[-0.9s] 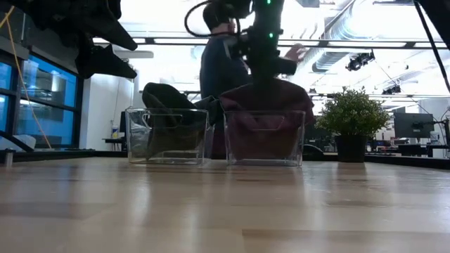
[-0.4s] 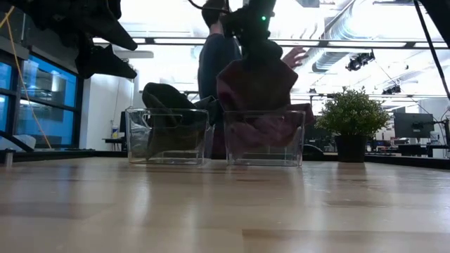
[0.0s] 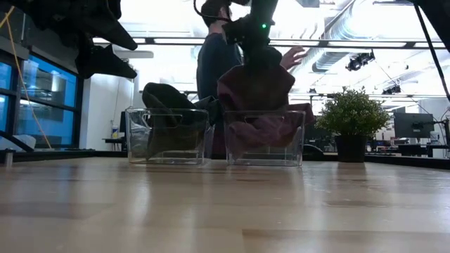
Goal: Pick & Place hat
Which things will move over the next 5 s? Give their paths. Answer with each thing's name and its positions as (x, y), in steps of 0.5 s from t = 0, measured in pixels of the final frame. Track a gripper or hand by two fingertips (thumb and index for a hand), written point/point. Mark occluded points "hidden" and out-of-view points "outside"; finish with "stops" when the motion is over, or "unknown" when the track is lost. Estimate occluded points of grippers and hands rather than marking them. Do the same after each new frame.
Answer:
maroon fabric hat: (262, 110) (266, 125) (268, 124) (271, 123) stops
human hand: (300, 63)/(303, 48) (288, 59)/(285, 49) (287, 58)/(284, 48) outside outside (315, 89)/(325, 90) (329, 95)/(340, 90) outside outside outside outside
robot's left gripper: (136, 74)/(136, 48) (136, 74)/(136, 48) (136, 74)/(136, 48) (136, 74)/(136, 48) (136, 74)/(136, 48) (136, 74)/(136, 48) (136, 74)/(136, 48) (136, 74)/(136, 48) (136, 73)/(134, 48) (136, 56)/(125, 23) (129, 30)/outside
robot's right gripper: (247, 74)/(247, 73) (258, 104)/(257, 103) (262, 104)/(261, 103) (272, 111)/(271, 111) (276, 112)/(269, 110) (271, 91)/(262, 90) (259, 62)/(257, 63) (280, 43)/(280, 43) (316, 13)/(316, 13) (342, 2)/(342, 2) (344, 4)/(344, 4)

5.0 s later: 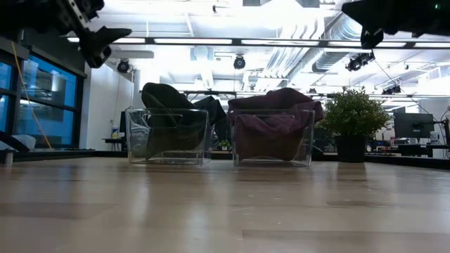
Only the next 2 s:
robot's left gripper: (129, 30)/outside (110, 40)/outside (83, 44)/outside (79, 85)/(51, 37) (71, 105)/(47, 59)
robot's right gripper: (344, 4)/(344, 4) (345, 19)/(345, 19) (341, 56)/(341, 56) (340, 76)/(340, 76) (340, 76)/(340, 76)

